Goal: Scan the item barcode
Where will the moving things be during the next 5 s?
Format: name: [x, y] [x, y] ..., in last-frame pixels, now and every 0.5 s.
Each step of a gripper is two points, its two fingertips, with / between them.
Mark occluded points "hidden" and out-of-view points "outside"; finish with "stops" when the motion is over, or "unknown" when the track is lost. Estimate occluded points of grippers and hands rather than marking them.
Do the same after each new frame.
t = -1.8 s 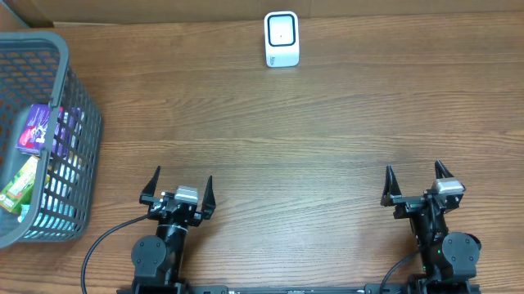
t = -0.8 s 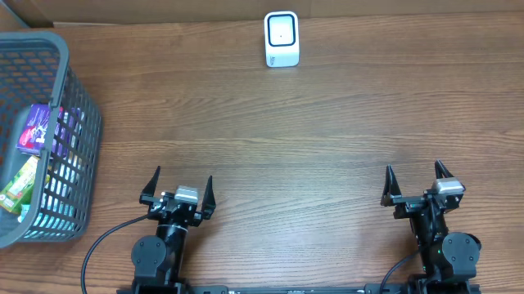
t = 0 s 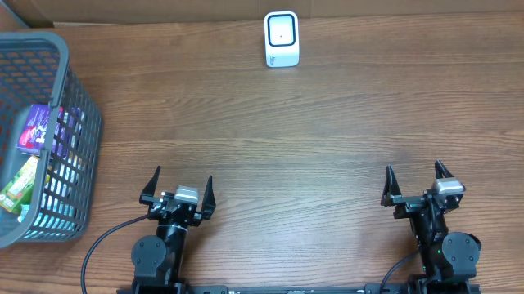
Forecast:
robot's left gripper: [160, 169]/[204, 178] [160, 169]/[204, 178] [161, 168]/[205, 177] [157, 164]/[207, 179] [160, 127]/[210, 156] [187, 104]/[228, 127] [110, 106]/[160, 90] [1, 157]/[23, 109] [5, 147]/[23, 109] [7, 199]/[19, 162] outside/[27, 166]
robot's right gripper: [389, 167]/[435, 163] [389, 167]/[435, 163] [386, 167]/[430, 163] [385, 167]/[432, 154] [383, 144]/[429, 133] [369, 125]/[408, 124] [362, 127]/[400, 128] [370, 134]/[411, 136] [371, 134]/[412, 137] [368, 136]/[408, 140] [367, 137]/[407, 141]

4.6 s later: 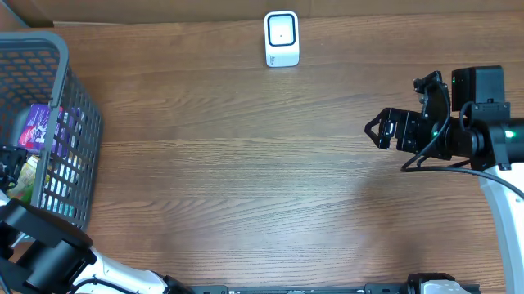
green snack packet: [21, 185] [21, 185] [21, 185] [21, 185] [21, 185] [14, 109] [118, 91] [242, 127] [267, 150] stops
robot's left gripper: [10, 202]/[21, 166] outside/[30, 167] outside/[35, 163] [16, 173]/[54, 169] [40, 168]/[41, 168] [6, 97]/[8, 96] [150, 34]/[154, 34] [271, 131]/[275, 133] [241, 87]/[279, 98] outside/[38, 67] [8, 169]/[31, 127]

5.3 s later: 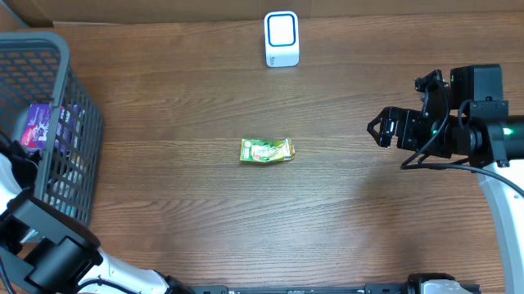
white tube with gold cap: [61, 189] [58, 185] [56, 181] [63, 133] [71, 85] [152, 96] [220, 138] [229, 151] stops
teal packet: [44, 216] [48, 214] [49, 214] hidden hidden [62, 198] [62, 198] hidden hidden [62, 198] [63, 199]
purple pack: [47, 130] [38, 125] stops
robot's left gripper: [41, 201]/[70, 170] [48, 188]/[68, 179] [52, 188]/[77, 177] [68, 173]/[69, 172] [27, 70]/[27, 70] [161, 49]/[161, 49] [229, 127]/[229, 127] [214, 120]/[245, 116] [35, 129]/[73, 99] [31, 190]/[47, 148] [48, 210]/[65, 172]

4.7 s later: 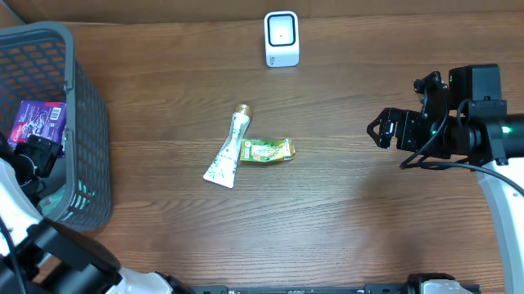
teal packet: [62, 198] [64, 200] [60, 199] [26, 129] [51, 106] [118, 126] [186, 146] [200, 150] stops
robot's left gripper: [39, 196]/[56, 155] [63, 220]/[79, 184] [67, 201]/[68, 200] [48, 154]/[49, 152] [117, 68]/[120, 68] [201, 147]/[203, 148] [181, 128]/[220, 132] [71, 26]/[121, 9] outside [0, 152]/[33, 127] [18, 136]/[58, 128]

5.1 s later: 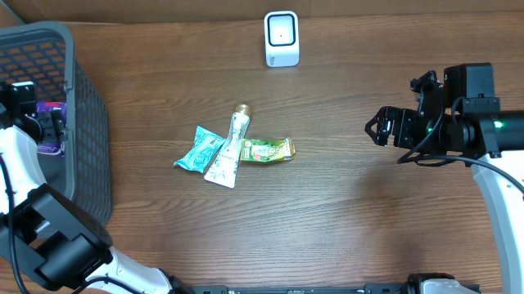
green snack packet: [267, 150] [267, 150] [267, 150] [267, 150] [267, 150] [267, 150] [267, 150] [267, 150] [267, 150] [267, 150] [288, 151]
white tube with gold cap: [228, 149] [228, 149] [228, 149] [228, 149] [228, 149] [228, 149] [228, 149] [229, 149] [229, 149] [230, 149] [251, 150]
teal packet: [200, 150] [200, 150] [200, 150] [200, 150] [200, 150] [200, 150] [200, 150] [200, 151] [202, 154] [204, 157] [225, 156]
purple pack: [38, 127] [41, 127] [43, 125] [44, 135] [44, 134] [44, 133] [34, 86] [47, 36] [119, 88] [191, 140] [197, 146]
robot's left gripper: [15, 134]/[55, 126] [42, 143]/[58, 141] [43, 132]/[43, 132] outside/[6, 93] [33, 148]/[71, 134] [60, 148]/[61, 148] [48, 134]/[49, 134] [102, 55]/[102, 55] [188, 132]/[188, 132] [187, 152]/[187, 152] [242, 153]/[242, 153]

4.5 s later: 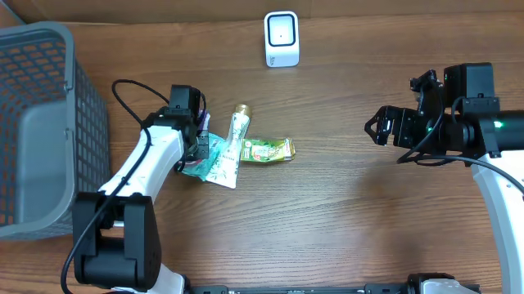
green snack packet: [267, 150] [288, 151] [310, 152] [318, 153] [318, 153] [318, 153] [318, 152] [319, 148] [321, 143] [325, 140] [331, 137]
white tube with gold cap: [230, 149] [251, 150] [272, 151] [280, 151] stops
teal packet: [204, 157] [225, 156] [246, 155] [255, 155] stops
purple pack: [191, 140] [197, 146] [202, 151] [206, 151] [208, 146] stops
robot's left gripper: [187, 152]/[187, 152] [242, 153]/[242, 153] [188, 166]/[222, 161] [192, 156]/[228, 151] [176, 98]/[219, 95] [161, 88]/[209, 87] stops
robot's right gripper: [367, 134]/[407, 139] [367, 134]/[407, 139] [358, 137]/[393, 142] [346, 143]/[365, 146] [342, 145]/[366, 150] [335, 157]/[335, 157] [338, 156]/[338, 156] [336, 152]/[337, 152] [339, 139]/[340, 139] [340, 124]/[354, 122] [331, 137]/[350, 138]

